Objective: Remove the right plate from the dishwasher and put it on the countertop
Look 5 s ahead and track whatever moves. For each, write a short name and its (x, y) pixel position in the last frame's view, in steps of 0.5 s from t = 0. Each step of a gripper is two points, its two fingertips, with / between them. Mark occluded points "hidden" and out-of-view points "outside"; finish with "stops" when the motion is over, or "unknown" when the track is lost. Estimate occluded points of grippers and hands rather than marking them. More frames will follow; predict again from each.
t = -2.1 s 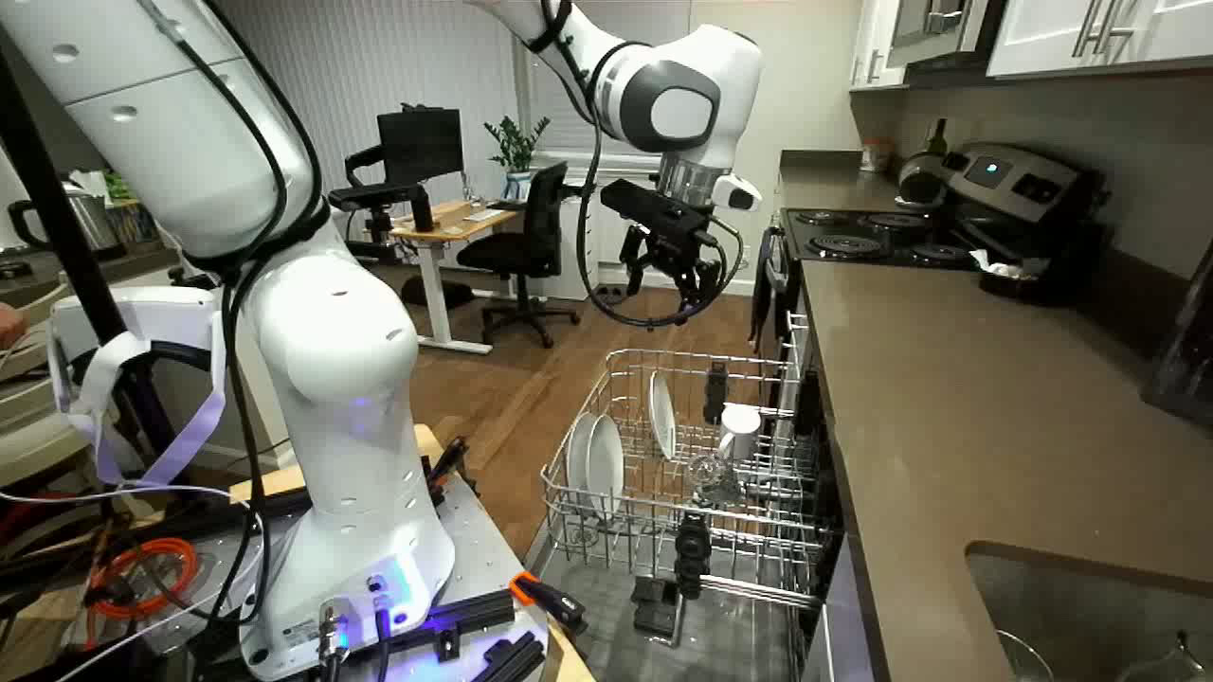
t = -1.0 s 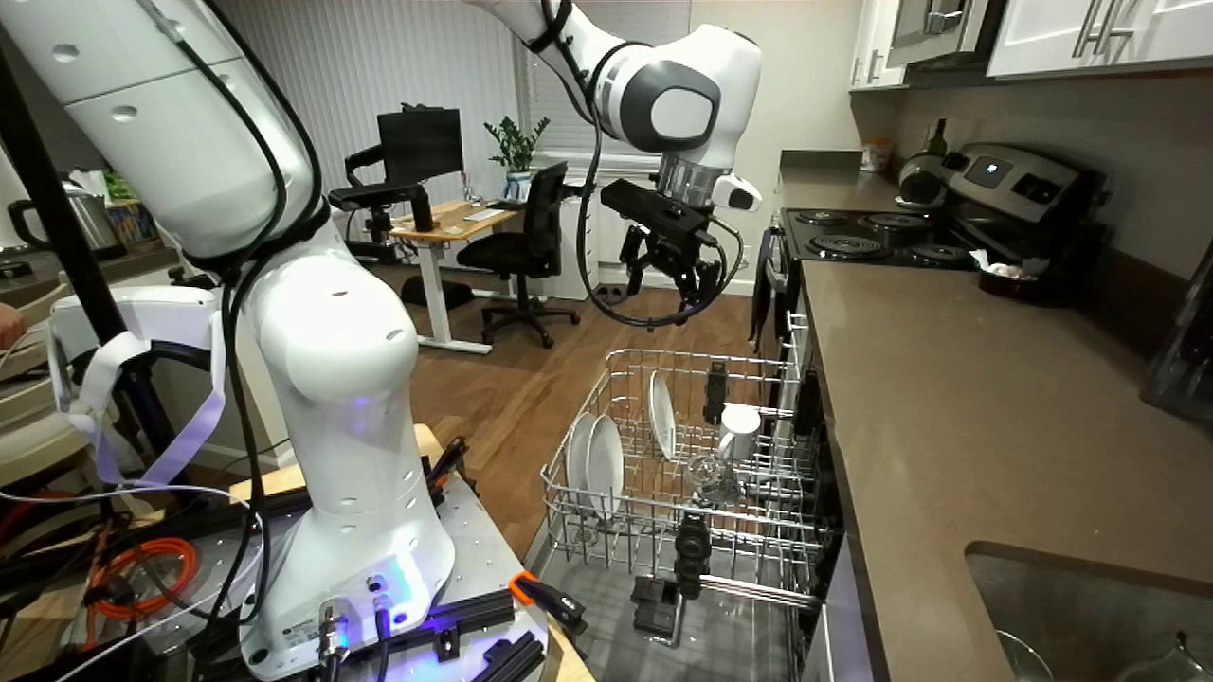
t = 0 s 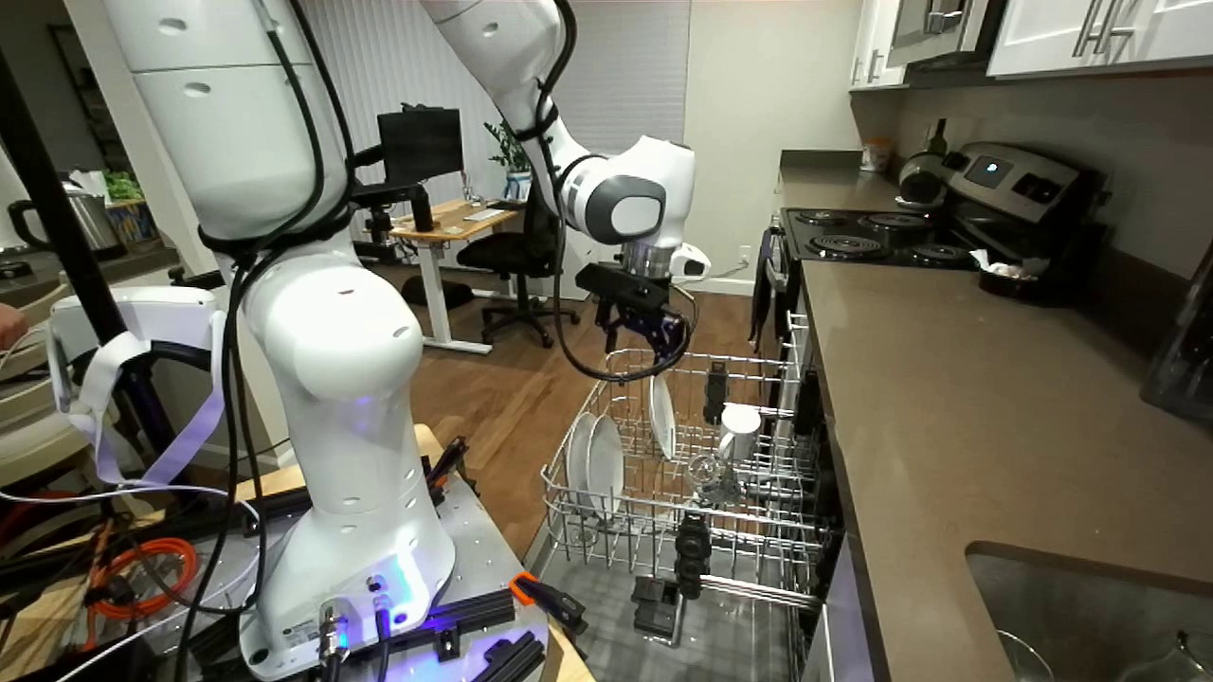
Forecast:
white plate: (605, 466) (605, 466) (605, 466) (605, 466) (605, 466) (605, 466) (605, 466) (607, 466) (609, 466) (611, 461) (616, 439)
gripper: (654, 374)/(611, 354) (632, 414)/(591, 393) (638, 411)/(595, 396) (632, 418)/(588, 406) (623, 437)/(580, 428) (631, 440)/(589, 433) (621, 449)/(588, 443) (598, 444)/(587, 440) (607, 442)/(601, 439) (609, 439)/(604, 436) (616, 413)/(610, 410)

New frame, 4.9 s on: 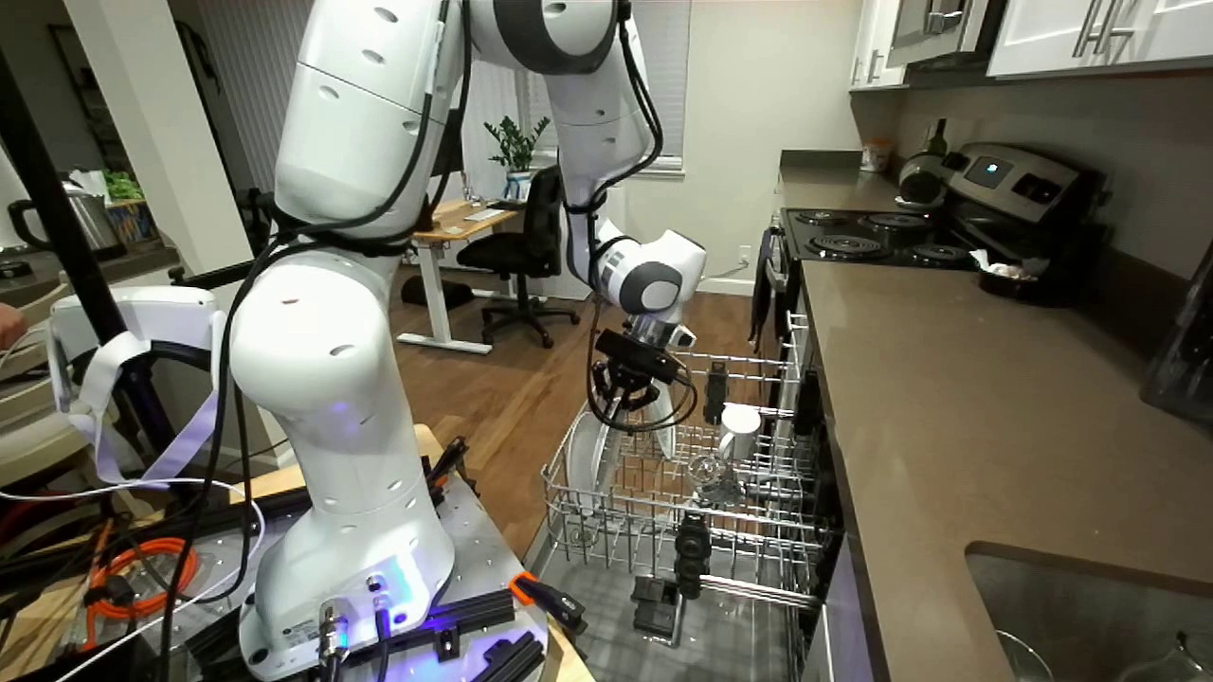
white plate: (612, 449) (628, 413) (661, 388) (695, 363) (729, 338) (762, 318) (788, 316) (824, 334) (866, 347) (872, 354) (879, 361)
gripper: (611, 422)/(605, 419) (628, 386)/(622, 384) (657, 360)/(650, 359) (684, 335)/(678, 335) (714, 308)/(708, 310) (740, 290)/(733, 292) (763, 292)/(757, 295) (795, 311)/(789, 314) (833, 324)/(828, 328) (852, 333)/(847, 336) (844, 348)/(832, 355)

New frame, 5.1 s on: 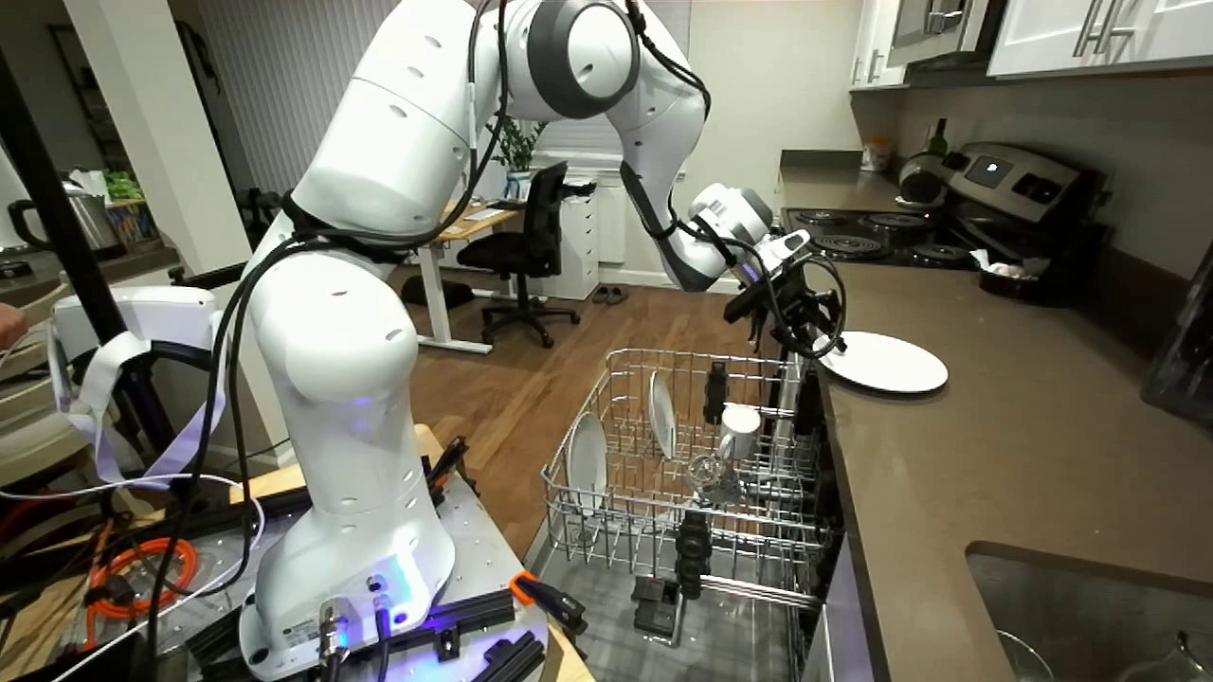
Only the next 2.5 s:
gripper: (845, 350)/(830, 358) (856, 347)/(831, 359) (845, 342)/(804, 359) (828, 346)/(787, 360) (806, 332)/(766, 348) (737, 326)/(692, 336)

